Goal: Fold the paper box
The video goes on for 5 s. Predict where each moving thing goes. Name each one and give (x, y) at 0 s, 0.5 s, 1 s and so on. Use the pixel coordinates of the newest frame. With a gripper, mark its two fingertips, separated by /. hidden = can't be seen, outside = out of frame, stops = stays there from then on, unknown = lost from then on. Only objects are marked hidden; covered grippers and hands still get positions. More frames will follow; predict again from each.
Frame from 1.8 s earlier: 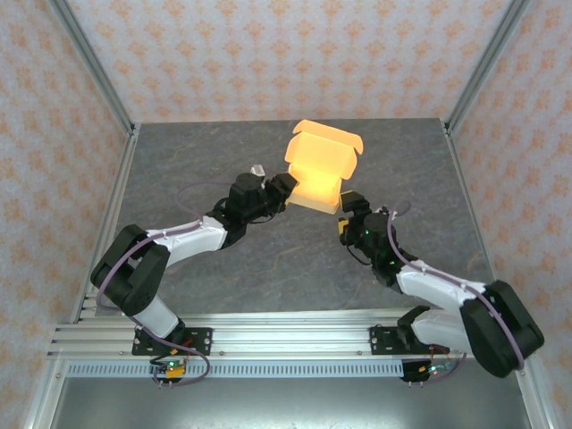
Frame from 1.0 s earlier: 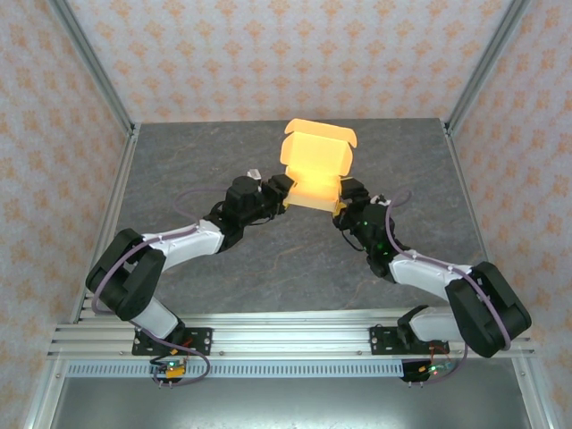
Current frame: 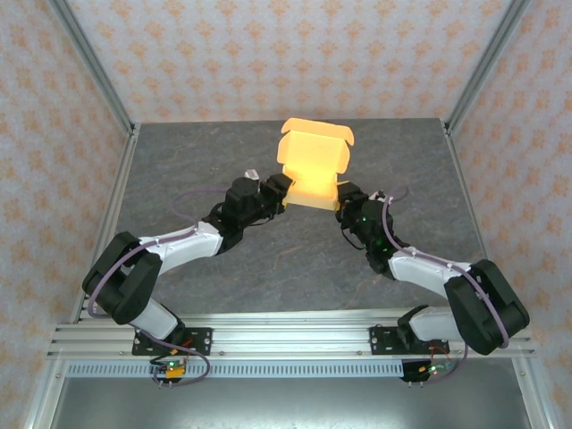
orange paper box: (315, 166) (312, 166) (307, 172) (299, 188) (293, 209) (292, 213) stops
robot's left gripper: (291, 191)/(294, 181) (290, 193)/(292, 183) (290, 195)/(292, 182) (271, 221)/(283, 197) (233, 222)/(255, 206) (234, 215)/(262, 207) (237, 214)/(265, 211) (239, 186)/(263, 170) (258, 198)/(276, 177) (263, 200)/(275, 182) (271, 217)/(283, 202)
robot's right gripper: (338, 184)/(337, 194) (335, 182)/(334, 194) (333, 184)/(332, 194) (330, 194)/(334, 203) (323, 209)/(331, 220) (326, 211)/(341, 220) (318, 203)/(337, 202) (326, 175)/(341, 185) (309, 177)/(320, 194) (300, 182)/(308, 198) (302, 197)/(312, 211)

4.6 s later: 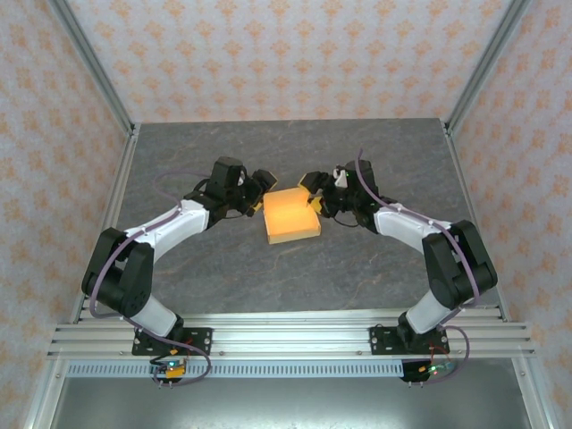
orange paper box: (291, 215) (295, 216) (298, 216) (300, 216) stops
robot's left gripper: (263, 200)/(275, 183) (269, 219)/(281, 205) (264, 219)/(281, 199) (273, 221)/(286, 199) (274, 222)/(287, 199) (274, 220)/(287, 198) (277, 220)/(288, 199) (277, 218)/(291, 196) (274, 223)/(289, 202) (271, 223)/(290, 204) (267, 222)/(294, 216)
robot's right gripper: (299, 184)/(308, 200) (303, 198)/(313, 212) (316, 188)/(333, 201) (311, 186)/(331, 195) (309, 172)/(328, 183) (302, 182)/(317, 192) (302, 188)/(313, 197) (308, 191)/(318, 199) (308, 195)/(318, 202) (311, 195)/(327, 206) (319, 182)/(339, 187)

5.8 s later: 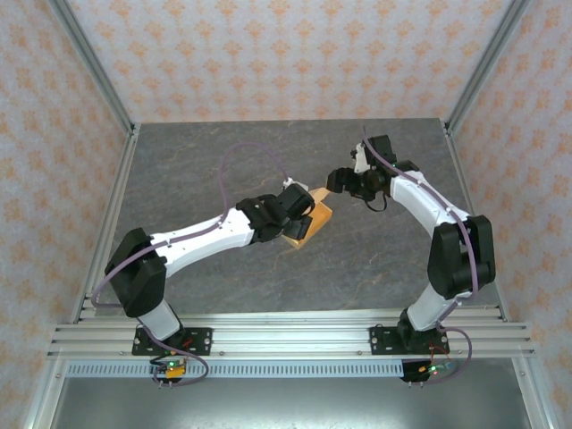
orange paper box: (303, 217) (297, 212) (287, 208) (287, 208) (286, 207) (286, 206) (285, 206) (288, 206) (291, 209) (290, 212) (288, 216)
robot's left gripper: (277, 210)/(301, 221) (252, 195)/(278, 205) (239, 191)/(271, 192) (243, 192)/(267, 178) (258, 196)/(275, 180) (249, 187)/(272, 175) (261, 188)/(279, 177) (271, 187)/(284, 178) (268, 204)/(279, 199) (263, 211)/(277, 205) (256, 222)/(272, 216)
robot's right gripper: (330, 186)/(349, 191) (325, 183)/(341, 190) (325, 182)/(342, 196) (317, 183)/(326, 206) (310, 182)/(314, 201) (307, 179)/(312, 197) (306, 180)/(311, 197) (306, 183)/(310, 198) (309, 185)/(320, 202) (317, 190)/(332, 204) (311, 217)/(327, 226)

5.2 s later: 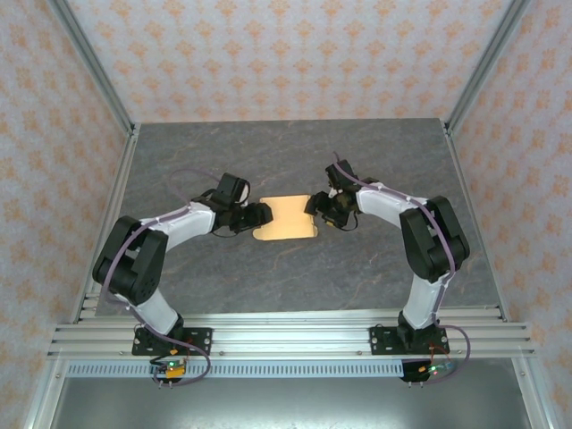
orange paper box: (287, 217) (284, 216) (283, 214) (282, 212) (277, 208) (274, 207) (276, 205) (284, 209) (294, 217) (301, 219) (305, 217)
robot's left gripper: (253, 223)/(269, 218) (253, 227)/(264, 224) (256, 225)/(262, 222) (255, 224)/(259, 221) (252, 222)/(255, 220) (250, 222)/(253, 219) (240, 225)/(250, 216) (249, 218)/(268, 227) (268, 222)/(286, 250) (278, 220)/(286, 236) (281, 220)/(286, 233)
robot's right gripper: (310, 213)/(325, 221) (312, 208)/(328, 217) (308, 211)/(321, 225) (304, 195)/(318, 208) (301, 200)/(315, 214) (288, 198)/(299, 211) (287, 199)/(293, 207) (305, 202)/(311, 213) (312, 212)/(316, 225) (313, 211)/(317, 225) (317, 200)/(322, 224)

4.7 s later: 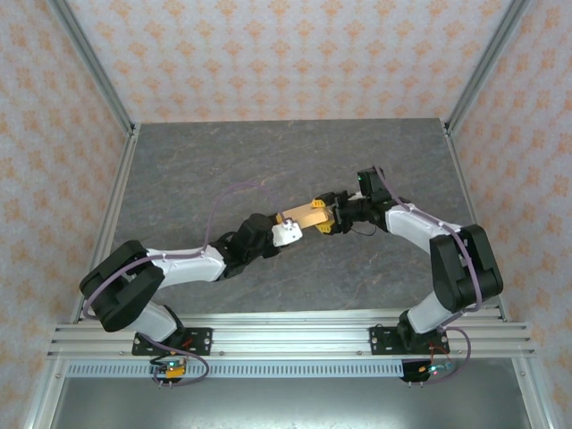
robot's left gripper: (281, 220)/(287, 232) (283, 221)/(288, 234) (283, 219)/(288, 233) (284, 218)/(288, 231) (284, 217)/(288, 231) (286, 214)/(291, 228) (279, 199)/(292, 216) (258, 205)/(275, 214) (270, 199)/(285, 208) (284, 201)/(286, 202) (284, 199)/(285, 199)
robot's right gripper: (312, 207)/(316, 224) (331, 192)/(336, 217) (338, 208)/(353, 216) (331, 209)/(346, 208) (328, 205)/(333, 205) (329, 205)/(330, 205) (331, 210)/(331, 210) stops

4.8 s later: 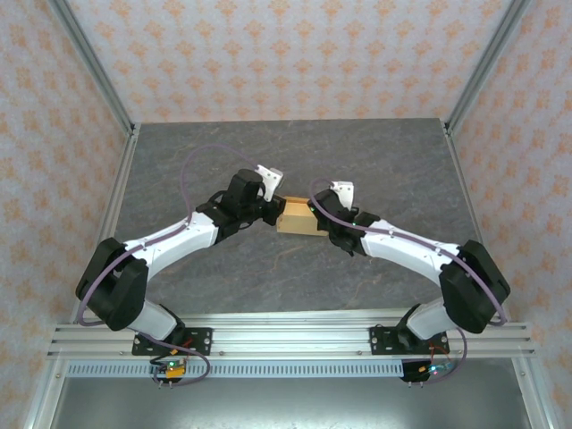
robot's left gripper: (284, 201)/(285, 201) (284, 198)/(285, 199) (282, 198)/(284, 198) (283, 198)/(285, 198) (279, 203)/(281, 204) (277, 208)/(278, 208) (278, 208)/(279, 208) (278, 213)/(279, 213) (279, 216)/(279, 216) (281, 213)/(281, 213) (282, 213)/(284, 213)
robot's right gripper: (335, 211)/(335, 211) (334, 209)/(334, 209) (332, 209)/(334, 209) (329, 210)/(336, 211) (329, 210)/(334, 211) (328, 211)/(333, 211) (328, 211)/(332, 211) (328, 211)/(332, 211) (325, 211)/(336, 214) (331, 206)/(350, 226) (330, 196)/(333, 222)

